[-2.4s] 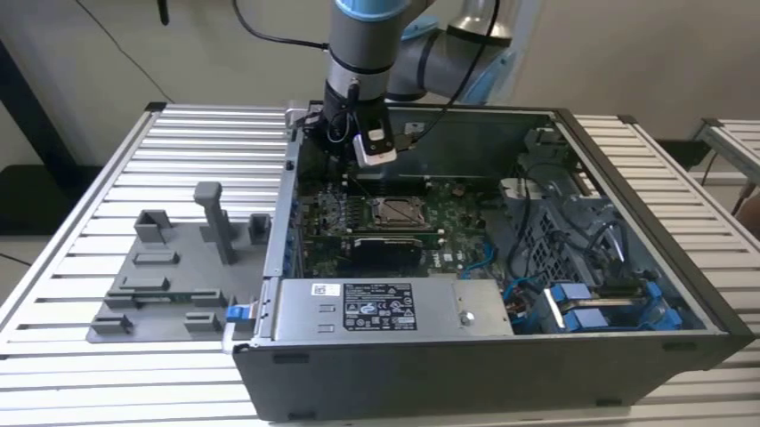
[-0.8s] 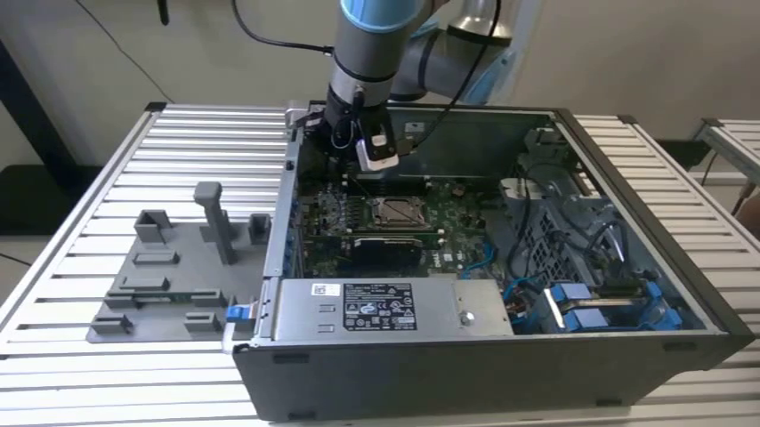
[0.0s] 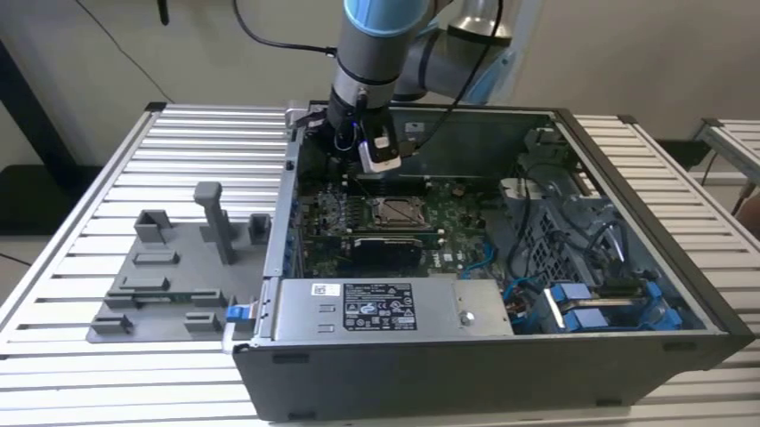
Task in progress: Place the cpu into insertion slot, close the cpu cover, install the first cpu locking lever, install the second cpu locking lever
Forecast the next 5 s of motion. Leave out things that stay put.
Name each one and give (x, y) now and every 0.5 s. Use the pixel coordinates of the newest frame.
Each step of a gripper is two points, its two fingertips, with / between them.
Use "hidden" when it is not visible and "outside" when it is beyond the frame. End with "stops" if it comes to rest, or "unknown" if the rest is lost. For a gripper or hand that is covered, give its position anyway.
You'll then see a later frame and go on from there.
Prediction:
thin metal cpu locking lever: (361, 186) (361, 186) (362, 185) (365, 184) (368, 183) (371, 182) (375, 181) (383, 185) stops
gripper: (342, 171)/(342, 171) (346, 171)/(345, 171) (350, 171)/(350, 171) (355, 170)/(355, 170) (361, 168)/(360, 168) (366, 167)/(366, 167) (372, 168)/(371, 168) (379, 168)/(378, 168) (379, 168)/(379, 168) (377, 168)/(376, 168) (373, 171)/(372, 171)

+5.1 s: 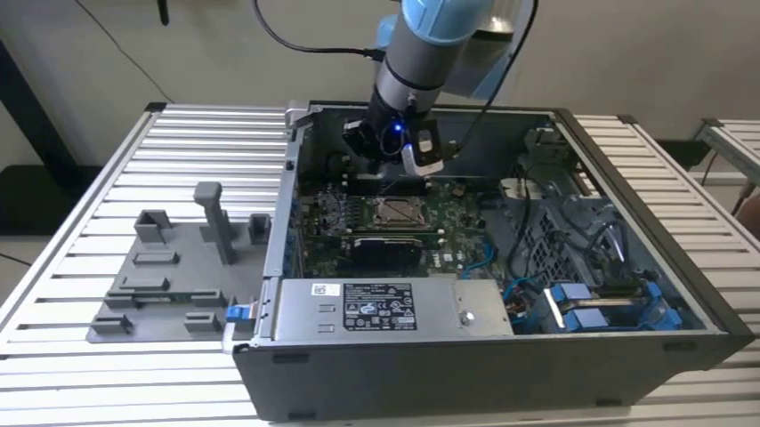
gripper: (372, 172)/(372, 172) (376, 174)/(375, 174) (379, 176)/(378, 175) (379, 178)/(378, 178) (378, 176)/(377, 176) (376, 177)/(376, 177) (374, 181)/(374, 181) (374, 184)/(374, 184) stops

